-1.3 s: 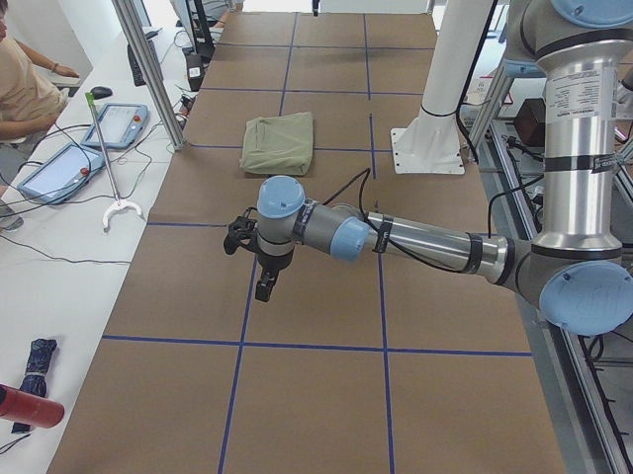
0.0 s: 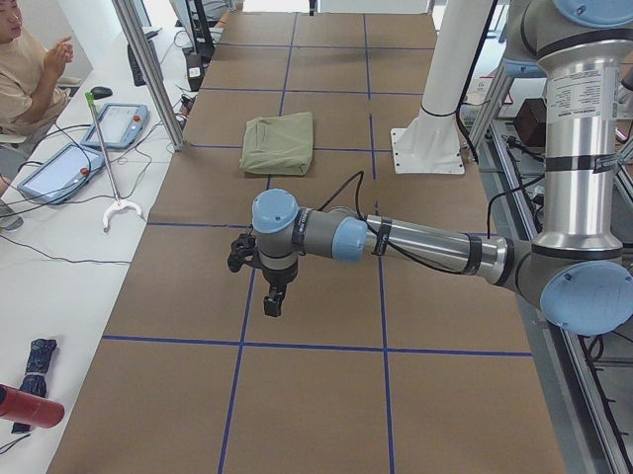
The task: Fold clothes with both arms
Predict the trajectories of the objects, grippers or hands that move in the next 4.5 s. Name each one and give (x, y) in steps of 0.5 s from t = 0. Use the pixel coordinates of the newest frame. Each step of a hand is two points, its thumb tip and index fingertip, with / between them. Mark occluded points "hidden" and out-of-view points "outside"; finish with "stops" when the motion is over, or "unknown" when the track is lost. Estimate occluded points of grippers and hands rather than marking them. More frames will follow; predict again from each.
human hand on the left: (57, 44)/(70, 37) (48, 44)/(62, 37) (48, 42)/(65, 42) (50, 40)/(69, 46) (52, 39)/(73, 51) (54, 48)/(72, 55) (56, 59)/(71, 60) (54, 56)/(67, 59) (53, 59)/(64, 65) (53, 64)/(63, 72)
human hand on the right: (63, 45)/(72, 45) (54, 45)/(66, 39) (53, 45)/(68, 40) (54, 44)/(71, 42) (54, 44)/(75, 44) (55, 43)/(63, 45) (56, 43)/(49, 46) (53, 48)/(40, 51) (51, 54)/(48, 62) (51, 59)/(63, 74)

